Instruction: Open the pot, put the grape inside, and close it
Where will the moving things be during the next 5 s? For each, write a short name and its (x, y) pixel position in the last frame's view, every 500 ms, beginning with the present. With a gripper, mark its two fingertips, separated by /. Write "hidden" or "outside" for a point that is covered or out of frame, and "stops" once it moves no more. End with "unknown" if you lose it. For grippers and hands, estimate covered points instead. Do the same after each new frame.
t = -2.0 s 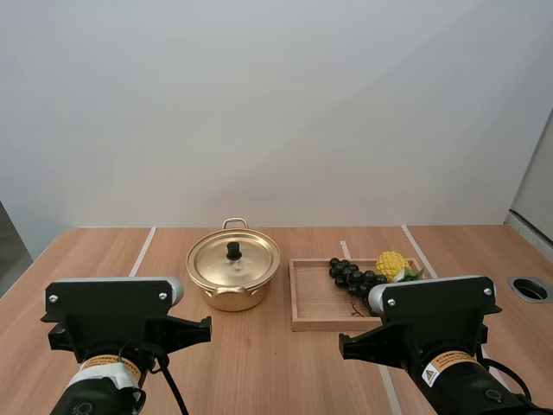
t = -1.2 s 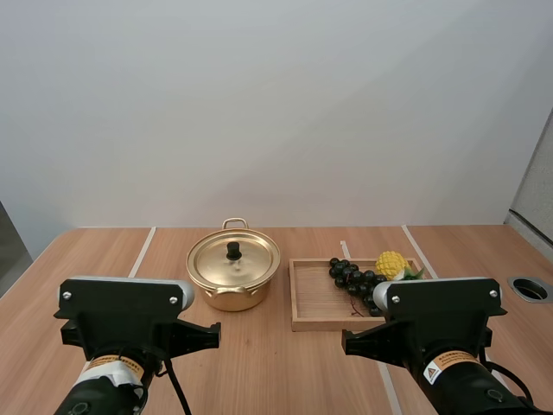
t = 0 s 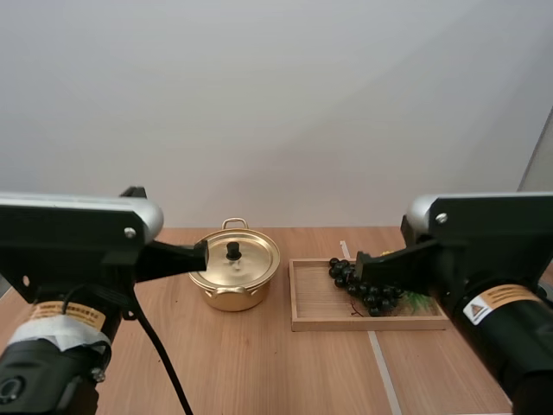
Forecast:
robot's left gripper: (133, 190)/(133, 190) (31, 40)/(31, 40) outside outside outside outside (117, 45)/(181, 69) (170, 142)/(207, 170) (201, 185)/(228, 208) (221, 192)/(242, 215) (227, 201)/(246, 223)
robot's right gripper: (412, 222)/(412, 222) (465, 117)/(465, 117) (465, 37)/(465, 37) (423, 15)/(423, 15) (422, 16)/(422, 16) (388, 15)/(453, 25) (381, 45)/(446, 44) (370, 102)/(429, 95) (370, 113)/(428, 99) (370, 125)/(427, 110) (370, 125)/(427, 109)

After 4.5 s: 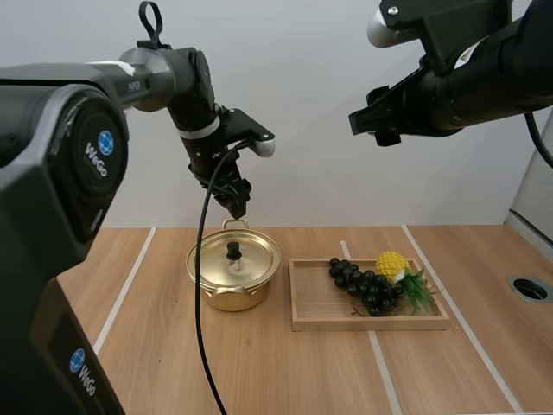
gold pot lid with black knob: (233, 258) (233, 258) (233, 258) (233, 258) (234, 258) (234, 258) (234, 241) (227, 138) (200, 0) hidden hidden
robot's left gripper: (221, 192)/(242, 215) (227, 201)/(246, 223) (227, 221)/(245, 243) (228, 236)/(245, 256) (229, 243)/(245, 263) (230, 245)/(243, 261) (234, 246)/(240, 254) (227, 118)/(238, 128) outside outside outside
robot's right gripper: (370, 125)/(427, 110) (370, 125)/(427, 109) (370, 125)/(427, 109) (370, 126)/(427, 110) (370, 126)/(427, 110) (367, 125)/(423, 110) (367, 126)/(423, 110) (366, 123)/(423, 108) (364, 144)/(417, 126) (347, 221)/(387, 203) (347, 256)/(375, 234)

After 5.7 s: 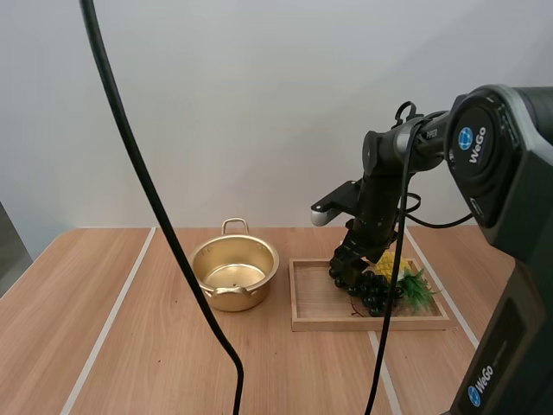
bunch of dark grapes: (367, 286) (369, 286) (368, 286) (367, 286) (374, 256) (355, 221) (295, 191) (256, 203) (229, 226) (233, 248) (239, 260)
robot's right gripper: (349, 282)/(373, 261) (347, 295)/(369, 274) (348, 298)/(368, 278) (354, 288)/(362, 281) (362, 246)/(369, 239) (360, 197)/(368, 191) (285, 173)/(293, 168) (239, 194)/(247, 188) (220, 215)/(226, 209) (223, 241)/(229, 236) (233, 252)/(238, 247)

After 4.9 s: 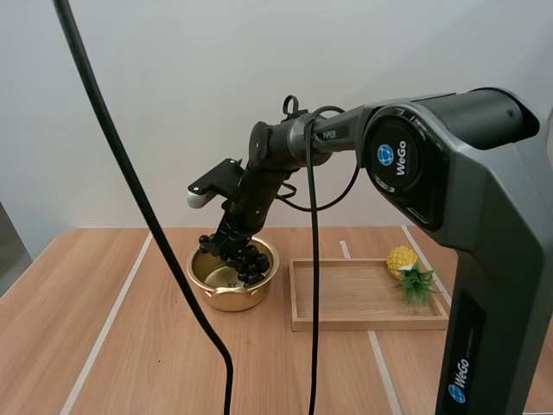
bunch of dark grapes: (239, 259) (241, 264) (235, 269) (233, 271) stops
robot's right gripper: (229, 251)/(235, 246) (236, 265)/(241, 260) (234, 275)/(239, 270) (234, 279)/(239, 273) (225, 288)/(244, 269) (222, 276)/(245, 254) (227, 227)/(254, 202) (248, 183)/(282, 153) (312, 228)/(345, 184) (346, 261)/(384, 212) (371, 243)/(371, 243)

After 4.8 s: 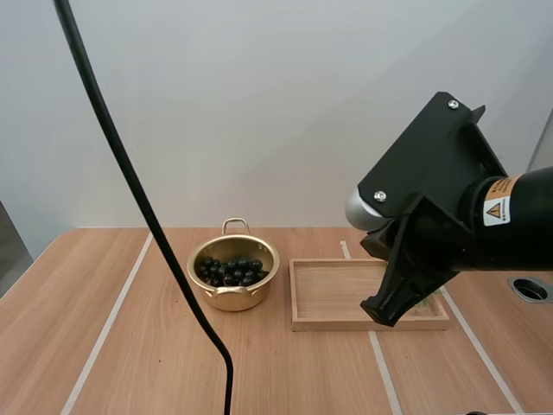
gold pot lid with black knob: hidden hidden hidden (200, 51) (209, 124) (219, 210) (223, 233) (228, 239) (234, 245) (234, 249) (229, 242)
robot's left gripper: outside outside outside outside (212, 121)/(223, 132) (218, 201)/(226, 211) (223, 218)/(230, 227) (230, 226)/(237, 235) (233, 239)/(240, 247) (233, 240)/(239, 247) (225, 232)/(231, 240)

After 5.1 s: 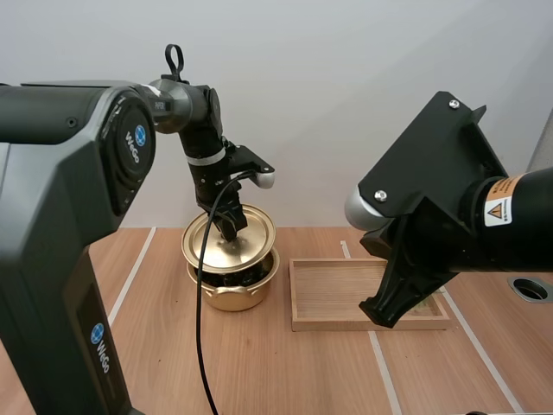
gold pot lid with black knob: (228, 239) (227, 253) (232, 252) (232, 254) stops
robot's left gripper: (225, 227)/(232, 235) (224, 242)/(231, 250) (229, 242)/(235, 250) (230, 248)/(237, 256) (231, 250)/(238, 258) (227, 247)/(242, 265) (225, 203)/(246, 224) (198, 82)/(228, 115) outside/(207, 6) outside outside
robot's right gripper: (369, 244)/(369, 244) (369, 244)/(369, 244) (369, 244)/(369, 244) (369, 244)/(369, 244) (369, 244)/(369, 244) (369, 244)/(369, 244) (369, 244)/(369, 244) (369, 244)/(369, 244) (369, 244)/(369, 244) (369, 244)/(369, 244) (436, 213)/(436, 213)

